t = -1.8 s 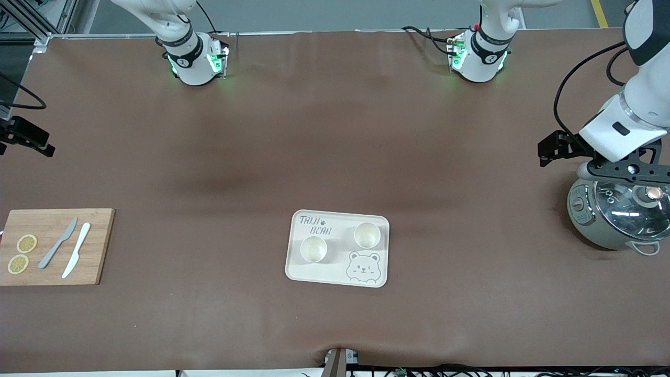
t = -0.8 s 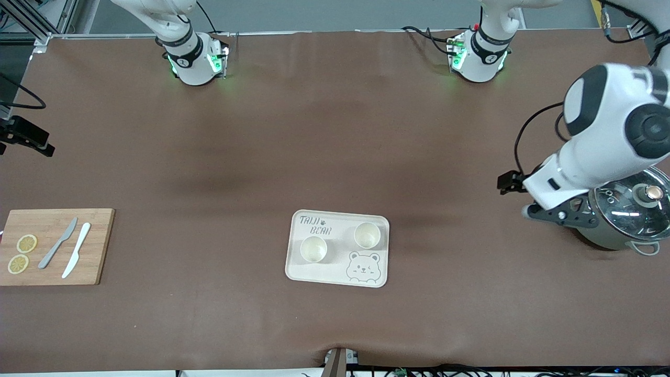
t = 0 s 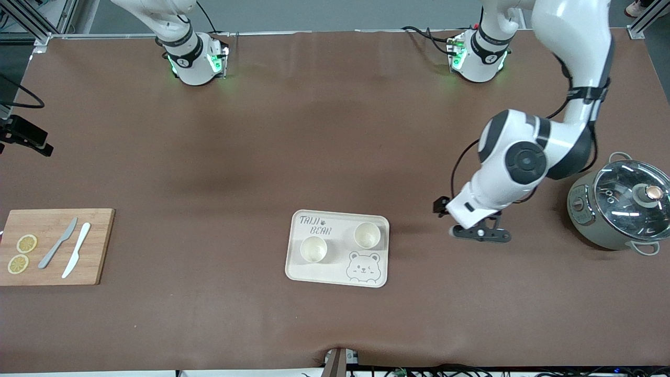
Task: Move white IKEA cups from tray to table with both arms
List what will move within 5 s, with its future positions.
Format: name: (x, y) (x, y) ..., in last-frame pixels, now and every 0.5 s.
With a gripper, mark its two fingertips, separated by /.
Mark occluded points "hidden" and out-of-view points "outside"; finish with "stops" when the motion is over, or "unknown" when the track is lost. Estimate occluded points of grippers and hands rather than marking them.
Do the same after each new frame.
white cup: (366, 235) (366, 235) (366, 235) (366, 235) (366, 235) (366, 235) (366, 235) (366, 235) (366, 235) (366, 235) (384, 233)
robot's left gripper: (441, 214)/(474, 218) (408, 229)/(440, 232) (384, 233)/(415, 233) (375, 238)/(404, 238) (369, 238)/(398, 239) (366, 236)/(394, 236) (366, 236)/(395, 236) (365, 236)/(393, 237) (363, 239)/(385, 237) (373, 239)/(375, 239) (389, 237)/(390, 237)
robot's right gripper: (4, 151)/(50, 152) outside/(42, 152) (21, 156)/(65, 157) (96, 160)/(139, 160) (192, 185)/(228, 192) (249, 210)/(282, 218) (262, 225)/(293, 233) (266, 233)/(296, 241) (278, 239)/(307, 246) (286, 238)/(314, 244) (291, 238)/(319, 244)

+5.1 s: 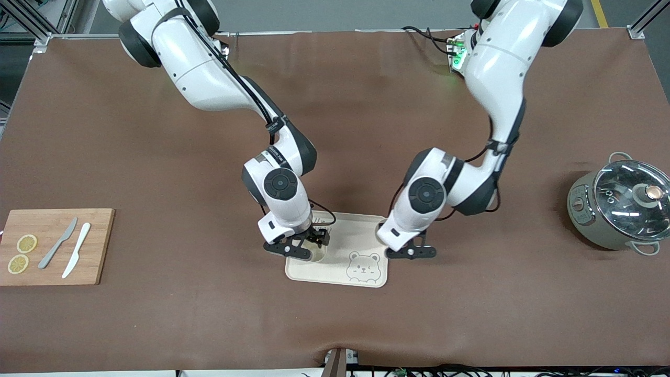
white cup: (313, 249) (313, 249) (306, 248) (299, 247) (268, 246) (210, 244) (184, 245) (187, 245) (192, 246) stops
white cup: (387, 232) (446, 219) (452, 210) (458, 201) stops
robot's left gripper: (396, 235)/(397, 235) (457, 221)/(458, 221) (484, 197)/(485, 197) (468, 200)/(469, 200) (467, 202)/(468, 202) (466, 205)/(472, 206) (466, 198)/(491, 204) (481, 198)/(513, 203) (507, 216)/(543, 219) (521, 220)/(559, 222) (557, 232)/(592, 228)
robot's right gripper: (291, 239)/(319, 245) (290, 241)/(317, 247) (298, 246)/(306, 248) (299, 246)/(300, 246) (260, 244)/(261, 244) (188, 243)/(189, 243) (168, 248)/(169, 248) (176, 250)/(177, 250) (184, 251)/(185, 251) (186, 251)/(187, 251) (173, 254)/(192, 251)

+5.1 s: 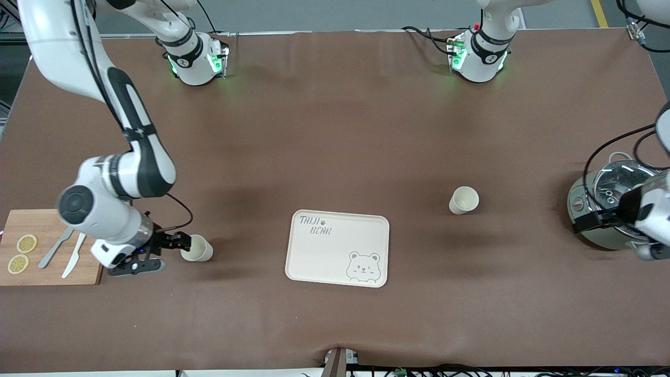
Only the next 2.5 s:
robot's left gripper: (575, 230)/(612, 223) (553, 211)/(589, 205) (536, 170)/(578, 168) (532, 156)/(574, 161) (541, 158)/(584, 162) (542, 161)/(586, 166)
robot's right gripper: (161, 252)/(187, 248) (115, 213)/(151, 213) (110, 197)/(147, 199) (37, 194)/(75, 195) (25, 192)/(63, 194) (47, 181)/(86, 184)

